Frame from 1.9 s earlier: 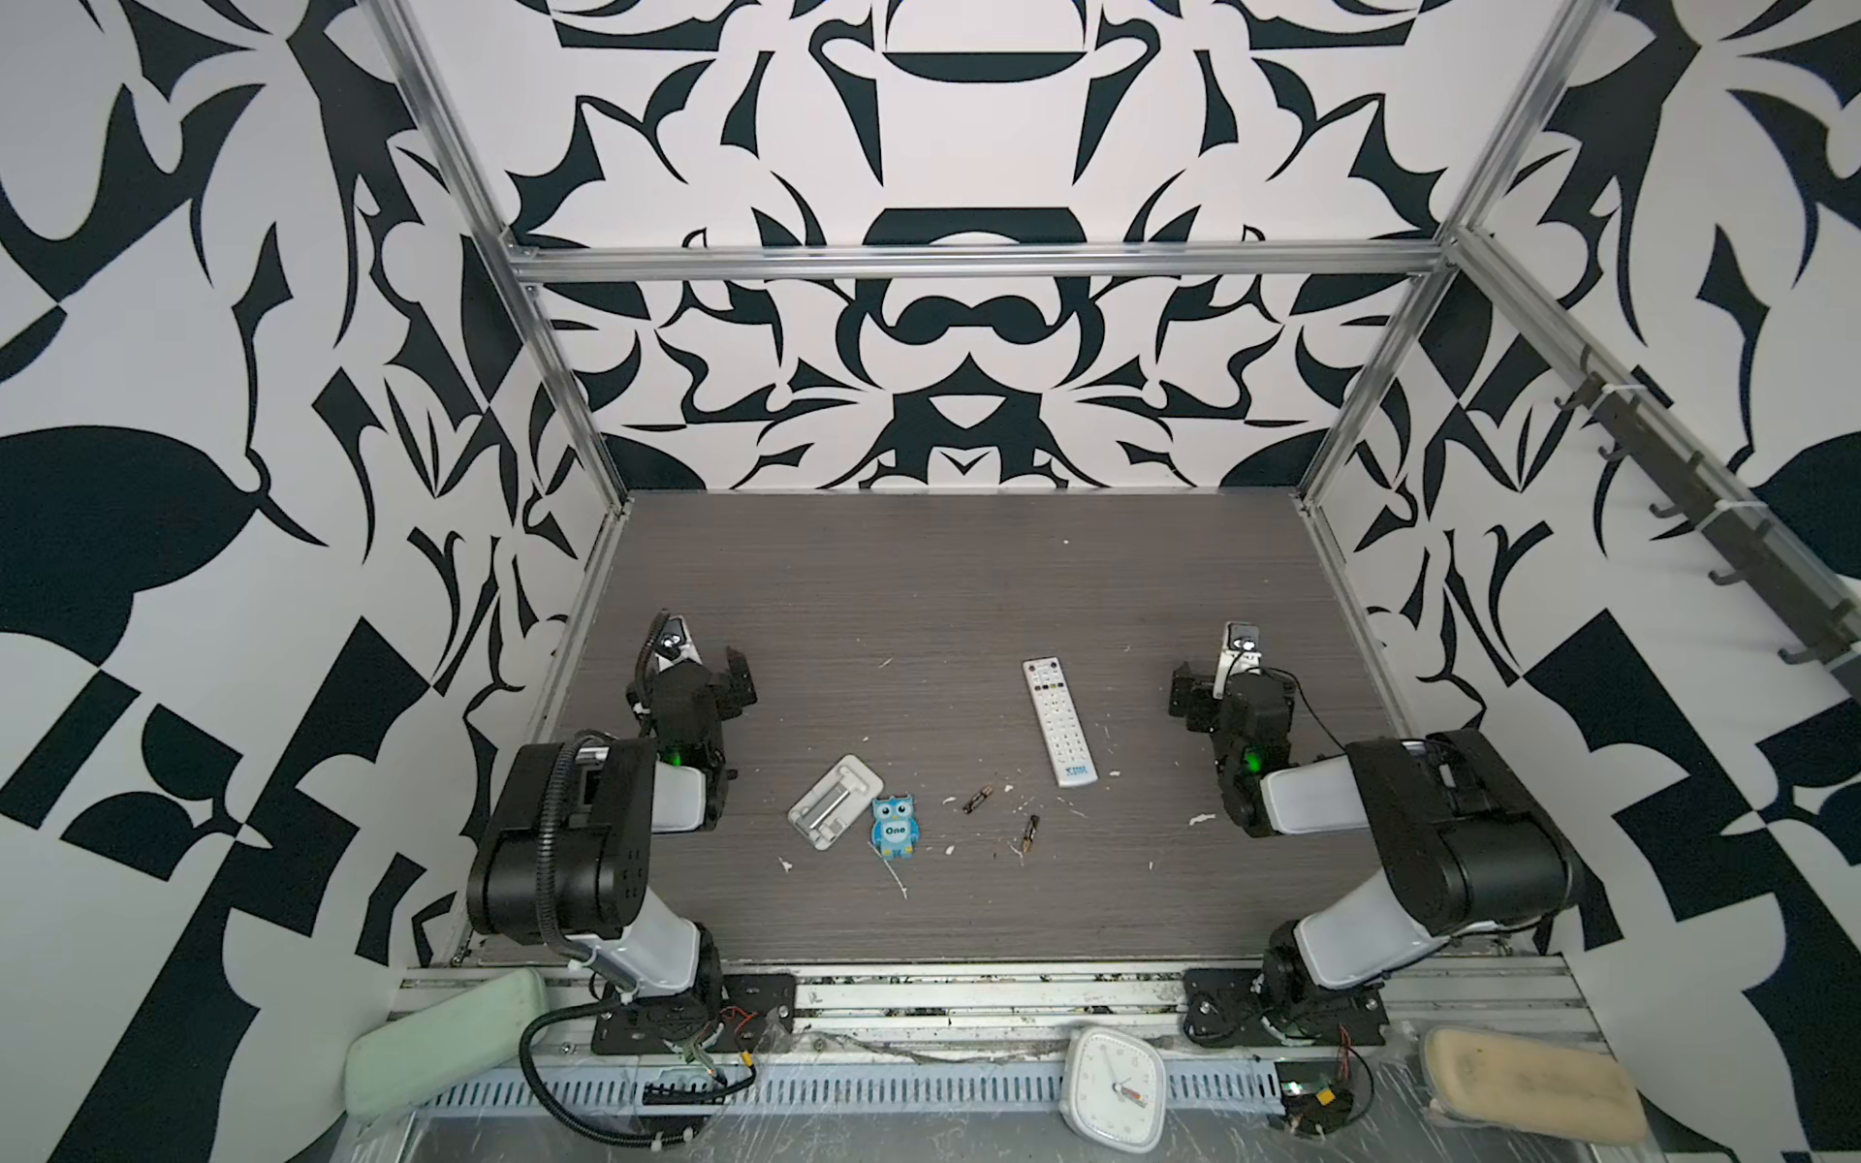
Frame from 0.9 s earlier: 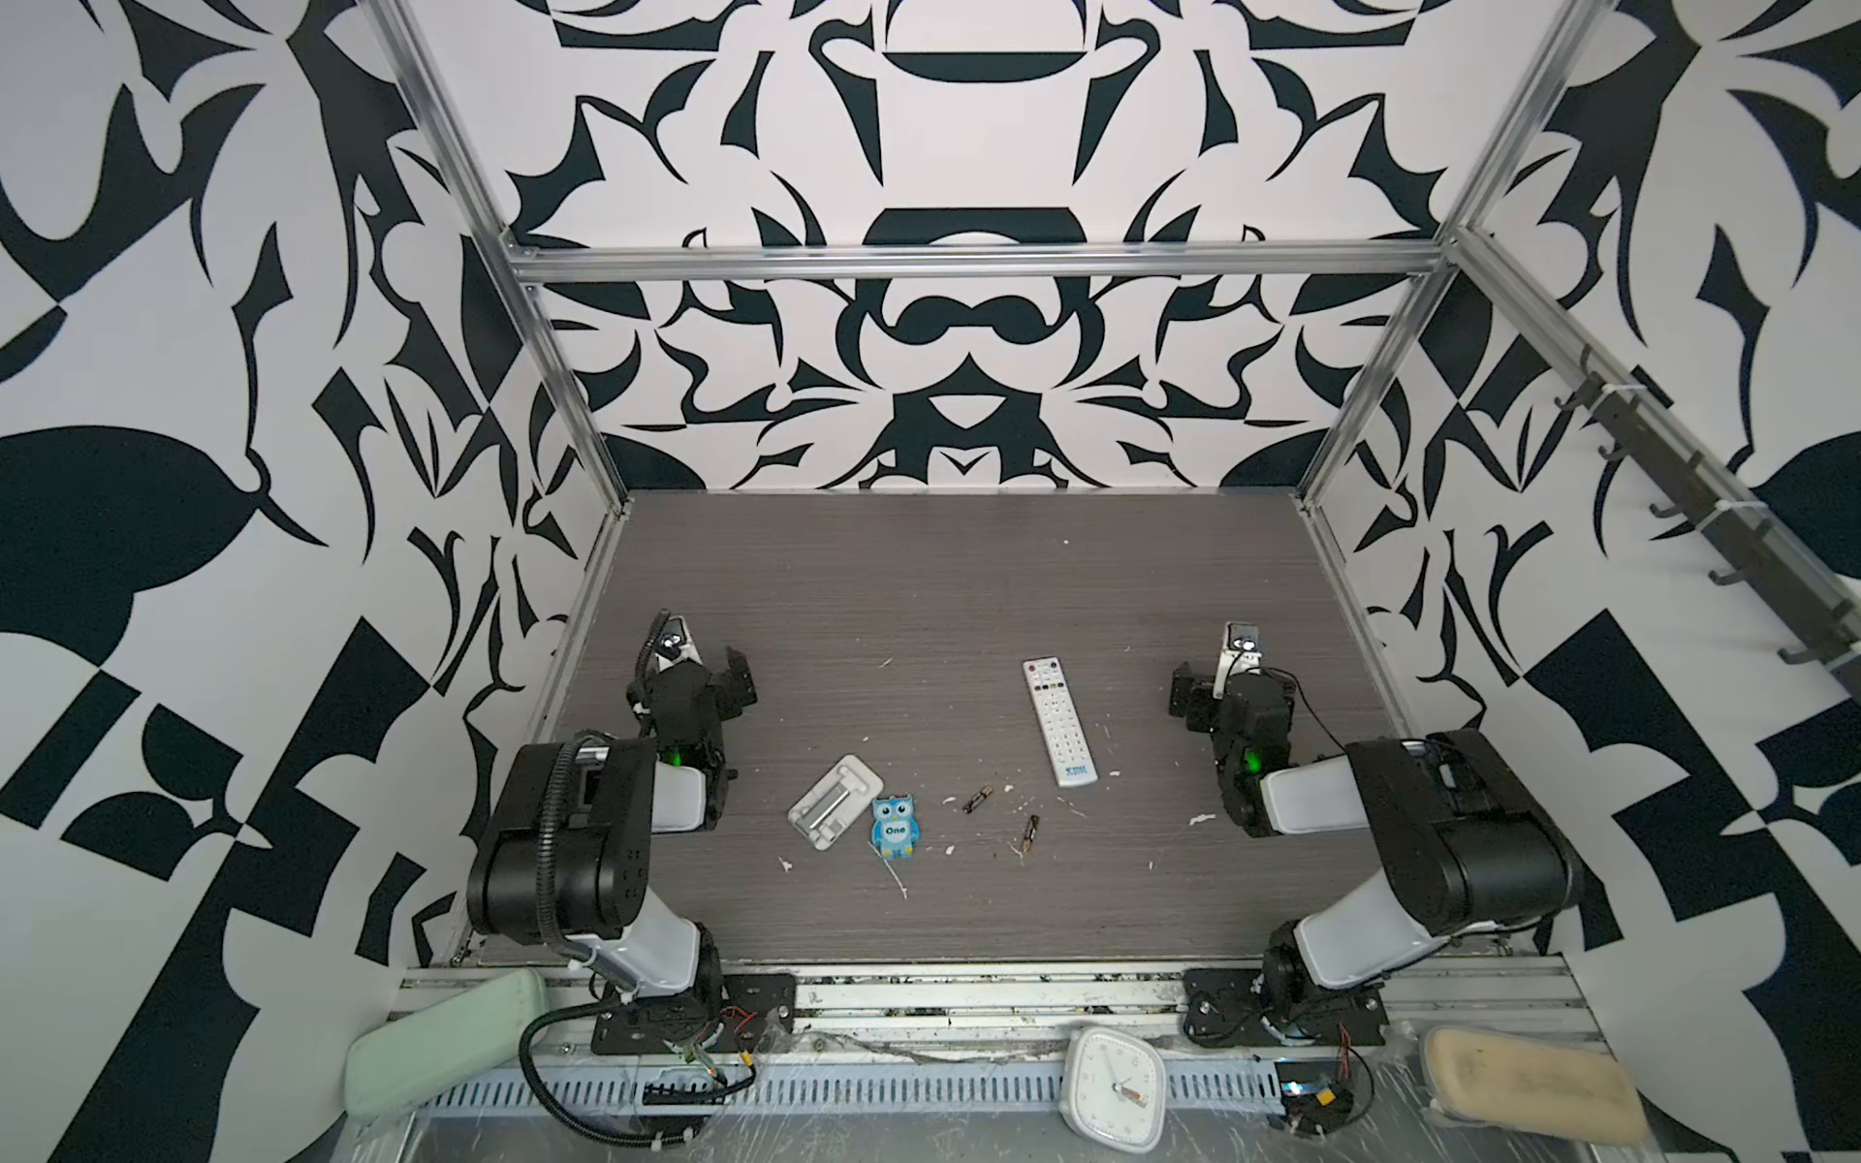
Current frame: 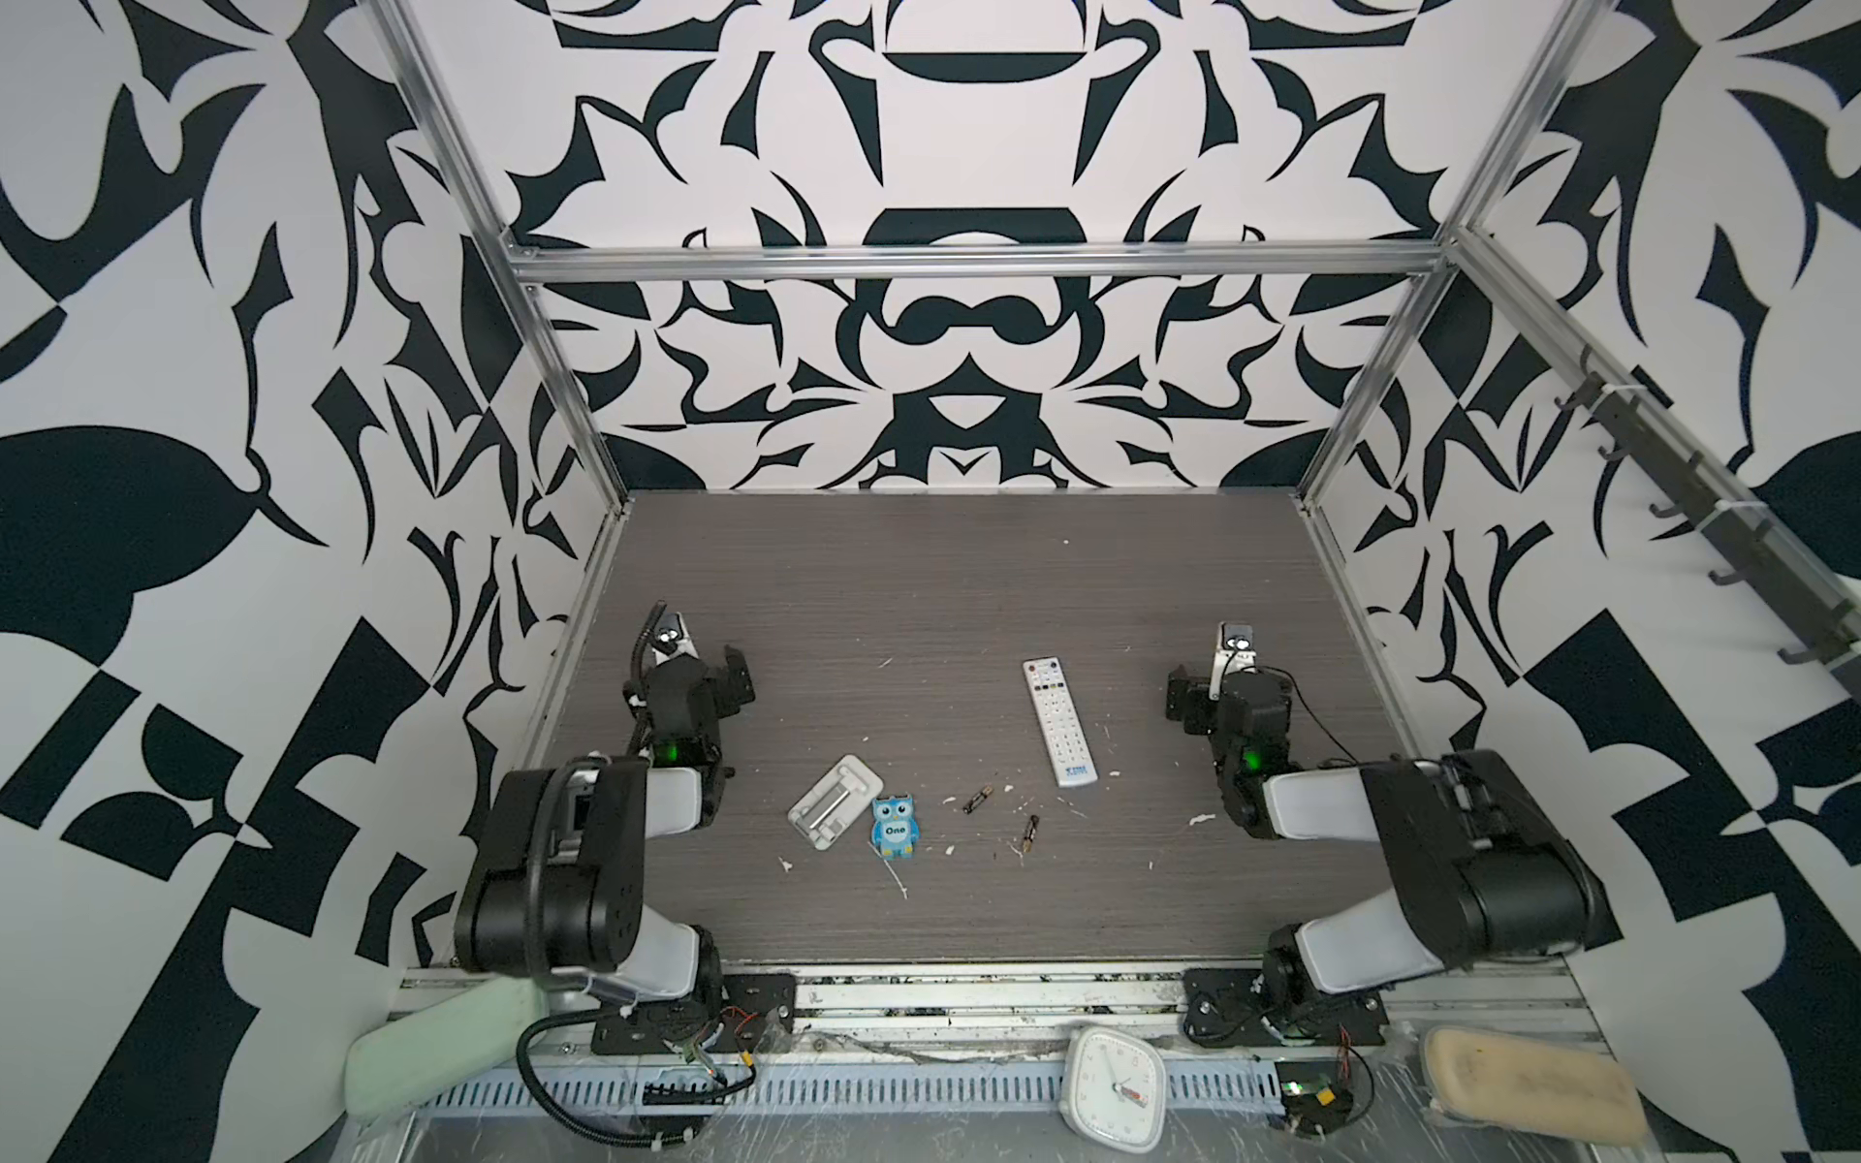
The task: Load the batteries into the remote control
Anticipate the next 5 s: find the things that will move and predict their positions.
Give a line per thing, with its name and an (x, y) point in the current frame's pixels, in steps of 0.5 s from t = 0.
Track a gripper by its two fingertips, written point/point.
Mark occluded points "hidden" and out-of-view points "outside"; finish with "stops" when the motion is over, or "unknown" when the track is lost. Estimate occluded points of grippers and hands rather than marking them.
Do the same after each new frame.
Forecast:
white remote control: (1058, 721) (1058, 721) (1058, 721) (1058, 721) (1058, 721) (1057, 722) (1056, 724) (1028, 716) (1001, 709) (970, 676) (982, 613)
robot's left gripper: (650, 669)/(723, 648) (703, 614)/(772, 582) (904, 662)/(974, 635) (993, 675)/(1060, 651) (1018, 674)/(1084, 651) (1022, 693)/(1083, 679) (1019, 698)/(1066, 693) (1004, 699)/(1040, 695) (973, 689)/(1009, 683) (945, 660)/(978, 646) (959, 562)/(990, 544)
robot's right gripper: (1182, 668)/(1257, 673) (1189, 600)/(1271, 618) (1145, 697)/(1224, 699) (1151, 715)/(1229, 710) (1140, 726)/(1216, 716) (1142, 727)/(1218, 716) (1148, 725)/(1218, 715) (1155, 723)/(1219, 714) (1149, 722)/(1213, 713) (1104, 717)/(1159, 707) (1050, 690)/(1090, 678)

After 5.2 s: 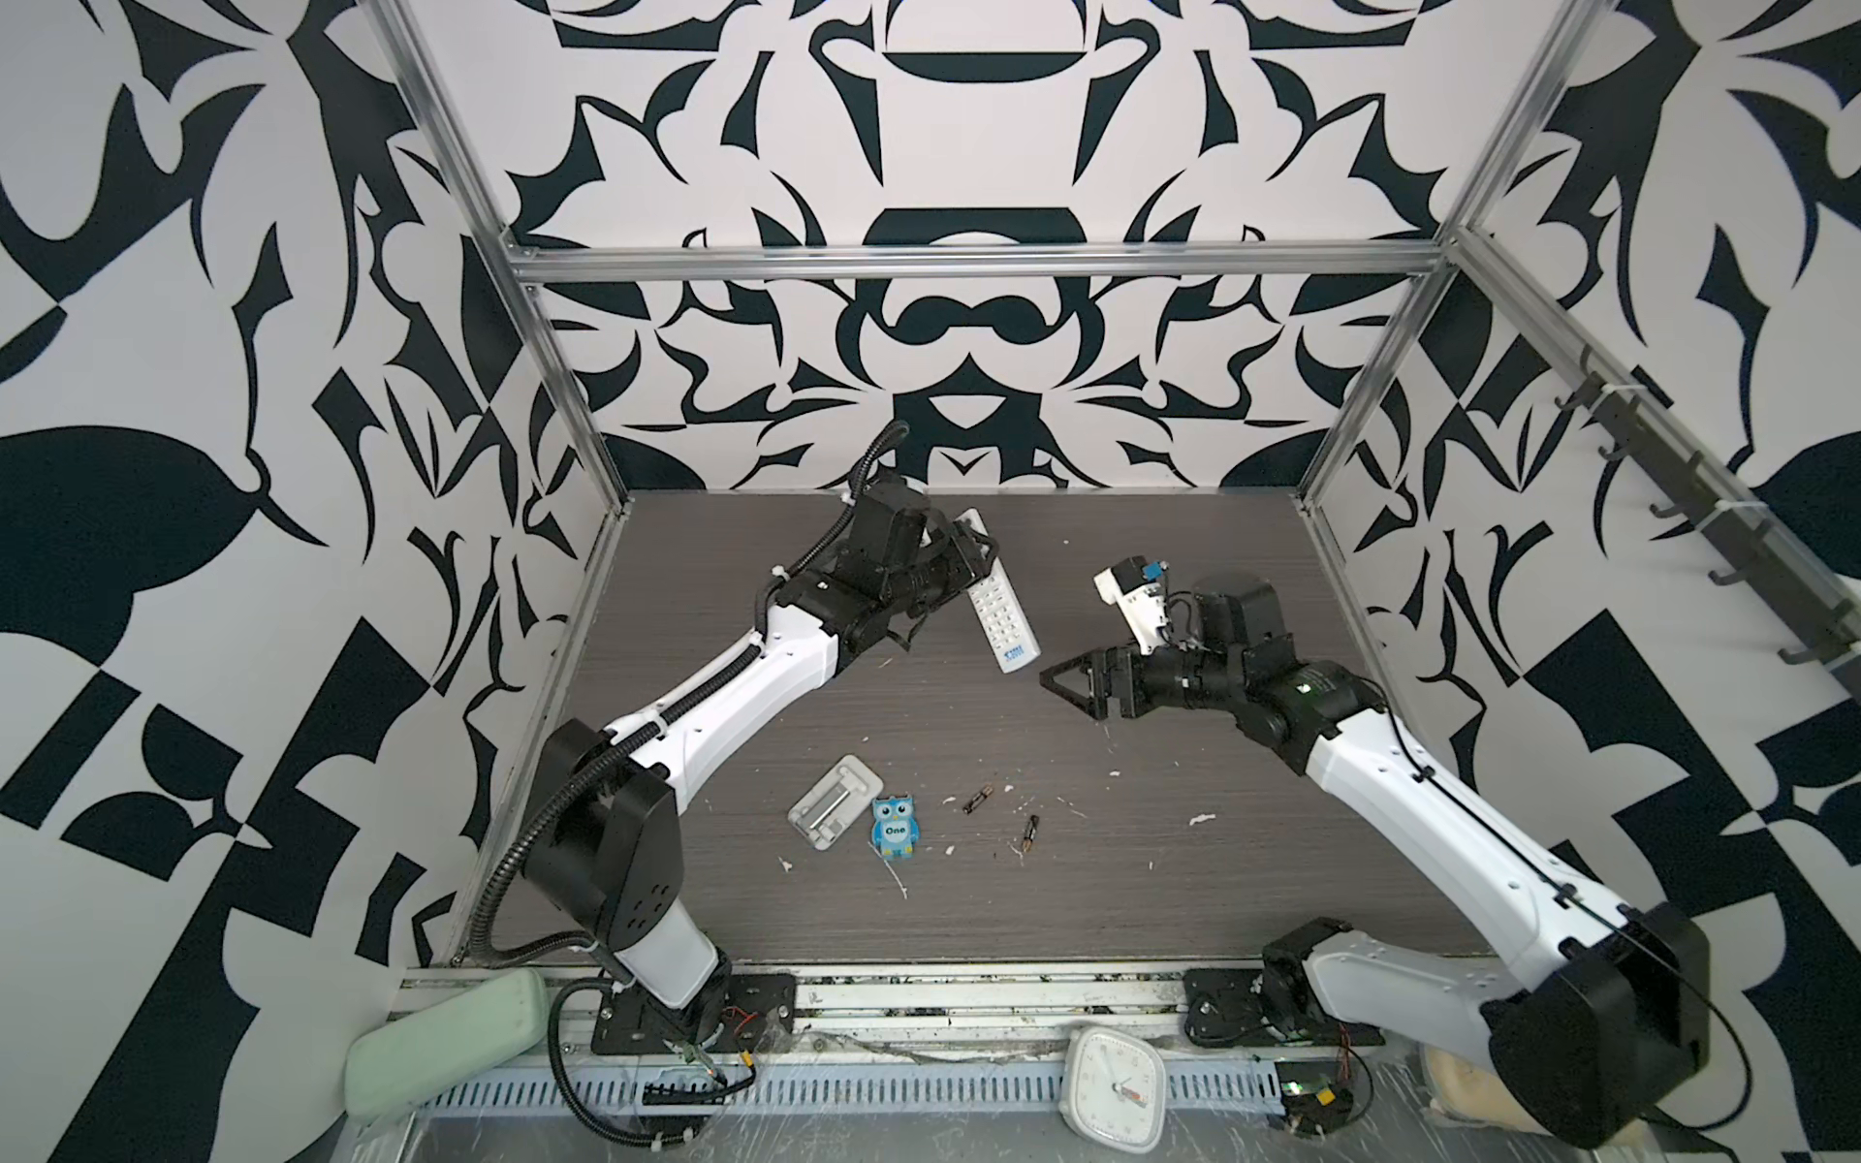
white remote control: (992, 590) (1003, 576) (1008, 563) (1013, 550) (1018, 538) (1021, 534) (1033, 538) (1048, 554) (1038, 586) (1024, 603) (1024, 607)
robot's left gripper: (966, 565)/(994, 545) (984, 541)/(1010, 524) (1000, 522)/(1019, 513) (1009, 513)/(1024, 506) (1017, 492)/(1031, 486) (1023, 489)/(1037, 482) (1019, 488)/(1040, 477) (965, 496)/(1024, 470) (971, 527)/(1028, 503) (982, 541)/(1027, 522) (1003, 544)/(1024, 535)
robot's right gripper: (1042, 678)/(1079, 665) (1037, 663)/(1070, 646) (1041, 655)/(1052, 641) (1037, 616)/(1037, 609) (1014, 617)/(1007, 612) (1006, 619)/(998, 615) (1005, 621)/(1001, 618) (1036, 638)/(1062, 624) (1033, 666)/(1063, 644) stops

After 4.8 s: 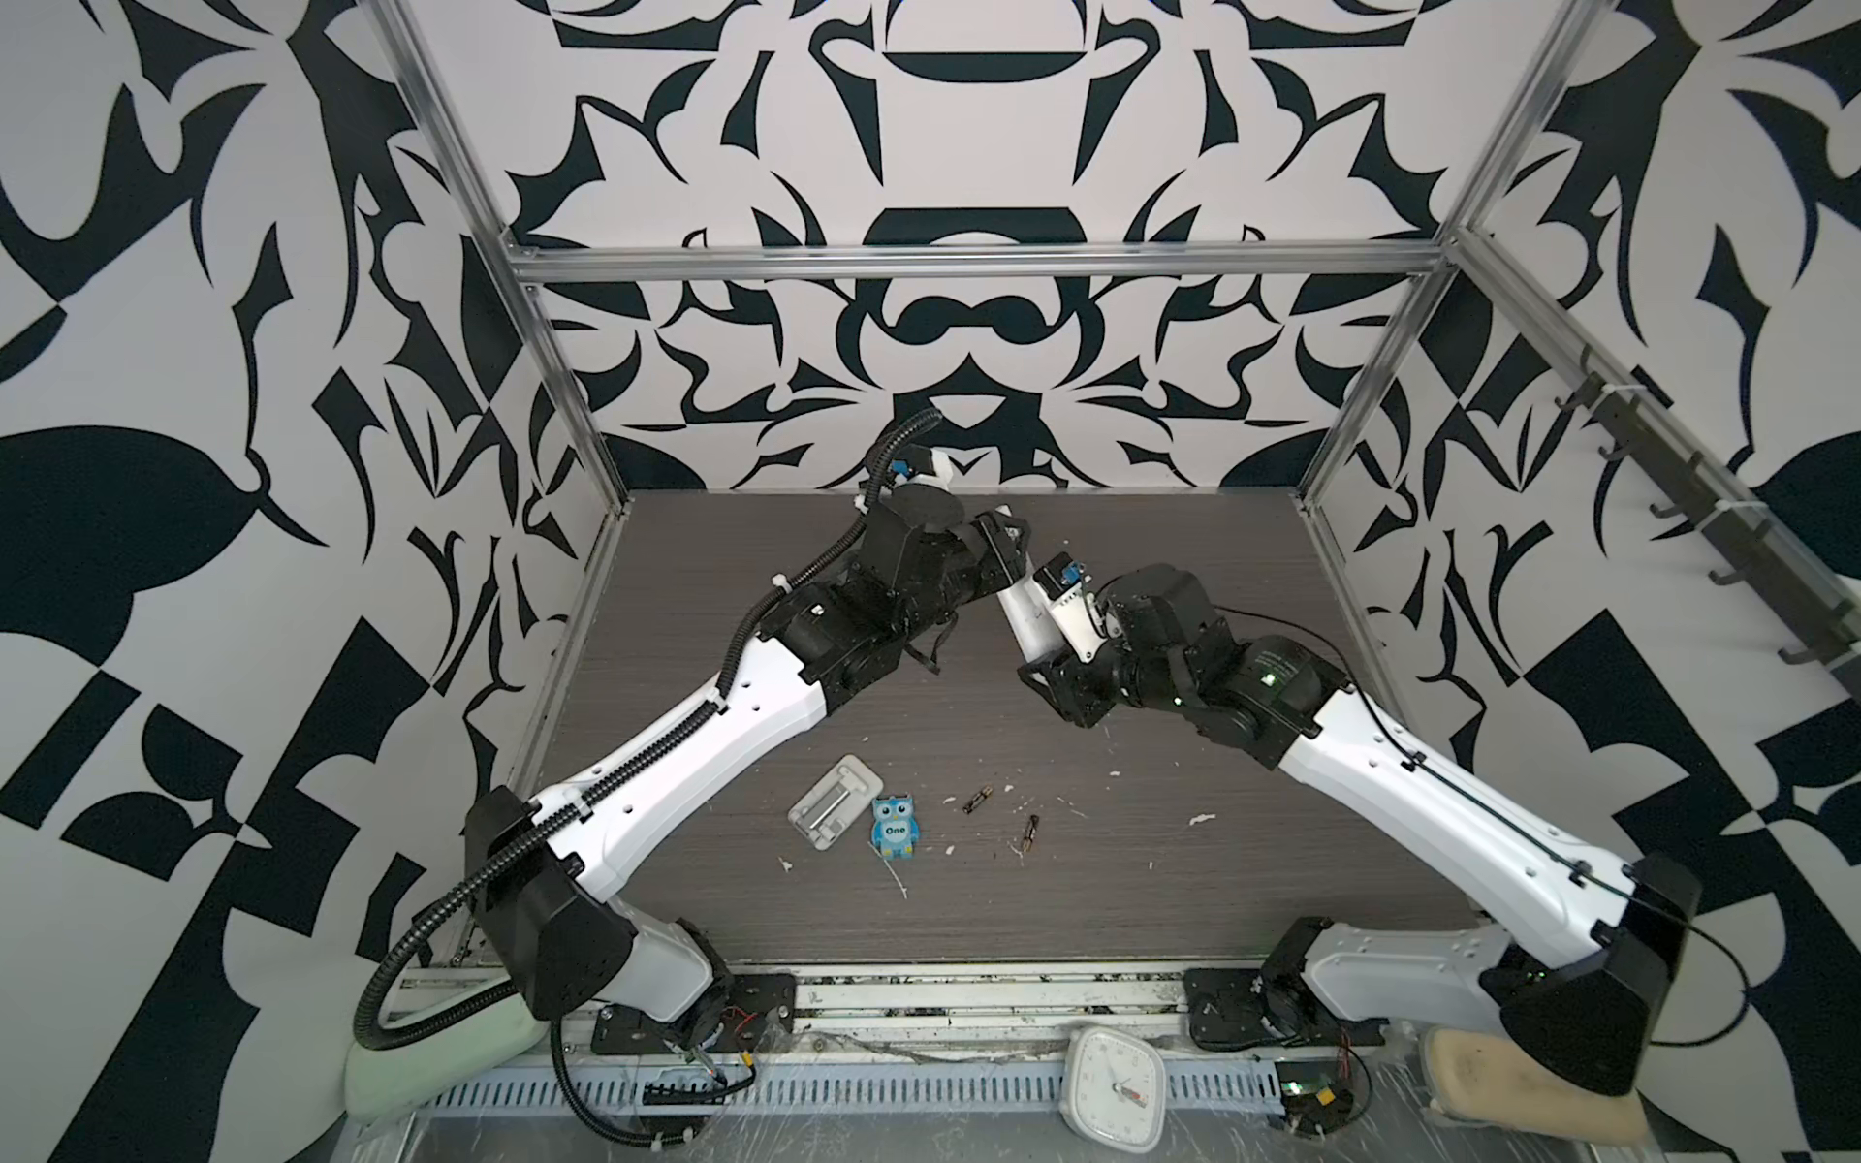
white remote control: (1027, 605) (1021, 611) (980, 602) (986, 576) (1003, 584) (1016, 595) (1024, 602) (1024, 608) (1024, 613) (1025, 623) (1026, 633)
robot's left gripper: (995, 540)/(1027, 527) (1003, 549)/(1018, 544) (953, 541)/(967, 535) (959, 516)/(974, 510) (976, 523)/(990, 516) (993, 532)/(1008, 526) (998, 535)/(1012, 529) (1000, 540)/(1014, 534) (1001, 546)/(1015, 540) (1000, 557)/(1015, 552) (1003, 563)/(1017, 558)
robot's right gripper: (1023, 671)/(1052, 647) (1022, 685)/(1051, 661) (1035, 639)/(1095, 621) (1056, 585)/(1090, 636) (1044, 589)/(1072, 647) (1035, 587)/(1063, 645) (1035, 593)/(1063, 647) (1037, 603)/(1068, 651) (1036, 611)/(1071, 642) (1038, 623)/(1075, 640) (1043, 629)/(1074, 641)

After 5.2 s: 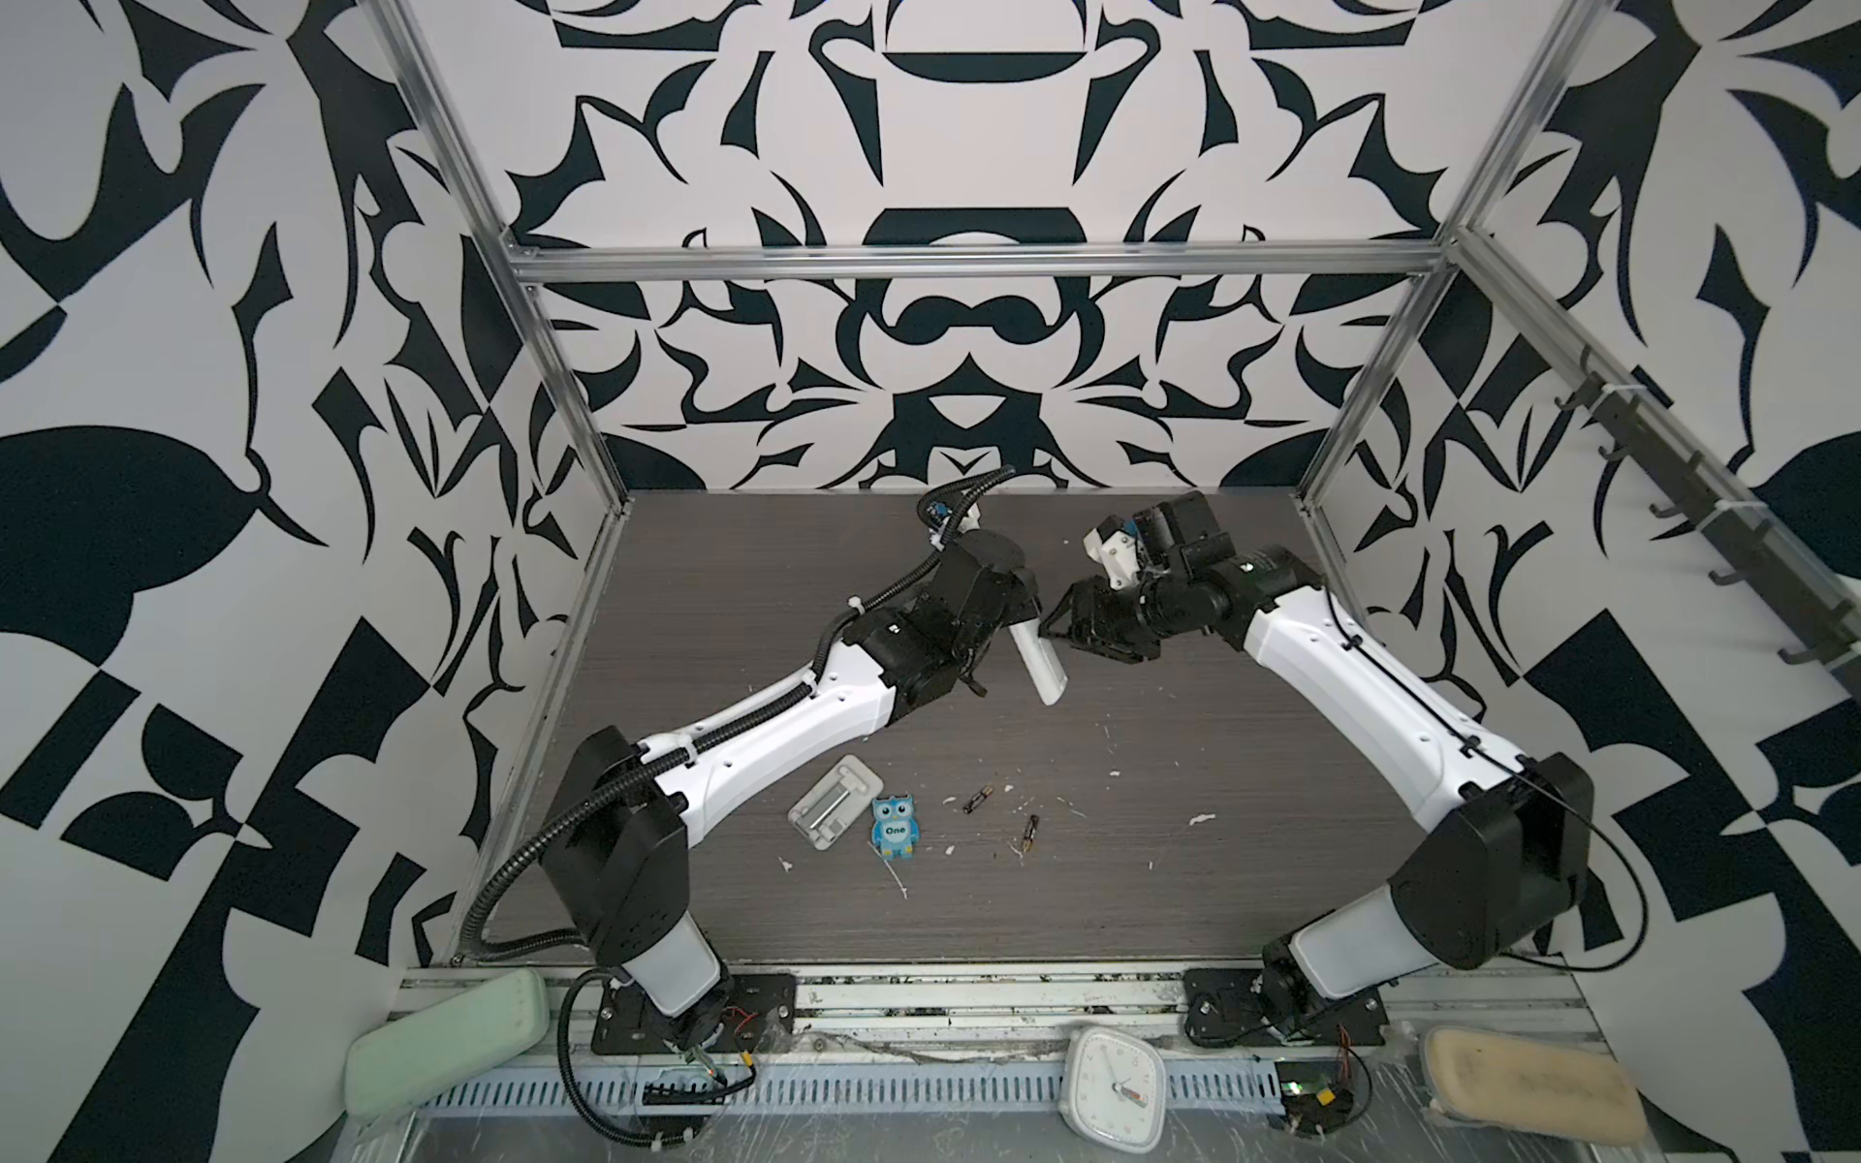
robot's right gripper: (1044, 631)/(1073, 641) (1045, 631)/(1073, 641) (1039, 632)/(1071, 642) (1038, 636)/(1071, 642) (1036, 636)/(1082, 635) (1043, 656)/(1084, 635) (1038, 671)/(1069, 652) (1038, 673)/(1058, 661) (1041, 672)/(1052, 665) (1033, 678)/(1065, 661) (1064, 631)/(1103, 657)

